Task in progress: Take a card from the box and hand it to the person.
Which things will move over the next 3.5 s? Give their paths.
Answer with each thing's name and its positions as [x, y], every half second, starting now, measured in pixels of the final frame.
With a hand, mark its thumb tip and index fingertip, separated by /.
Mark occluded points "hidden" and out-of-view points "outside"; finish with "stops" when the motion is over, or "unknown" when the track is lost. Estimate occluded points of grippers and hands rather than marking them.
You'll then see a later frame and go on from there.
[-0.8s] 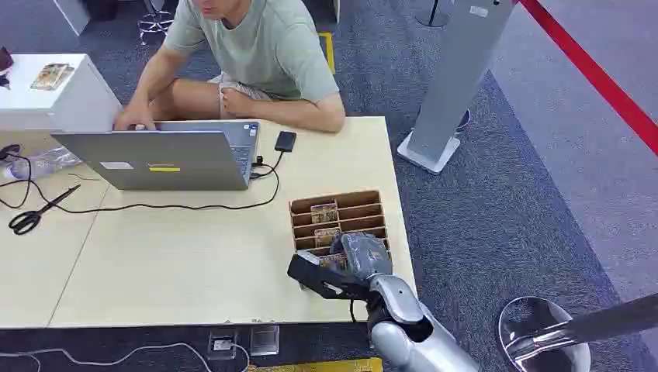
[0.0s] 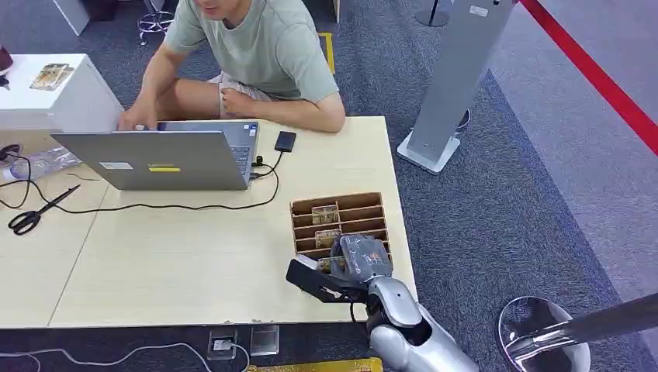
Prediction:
gold picture card: [330, 265] [329, 266] [327, 266] [330, 244] [326, 201] [323, 158] hidden [295, 117]
robot hand: [337, 272]/[333, 262] [335, 273]/[331, 264] [335, 272]/[331, 263] [337, 251]/[335, 242] [337, 206]/[335, 196] [336, 161]/[335, 151] [335, 138]/[334, 127] [328, 143]/[331, 120]
human hand on the left: [153, 130]/[135, 137] [153, 130]/[134, 137] [154, 129]/[124, 133] [161, 100]/[149, 105] [158, 95]/[150, 101] [155, 90]/[151, 98] [159, 95]/[155, 101] [161, 85]/[155, 91]
human hand on the right: [223, 90]/[225, 99] [223, 90]/[225, 99] [223, 90]/[225, 99] [216, 89]/[218, 97] [258, 99]/[268, 112] [300, 109]/[318, 127] [323, 129]/[328, 157] [298, 114]/[306, 121]

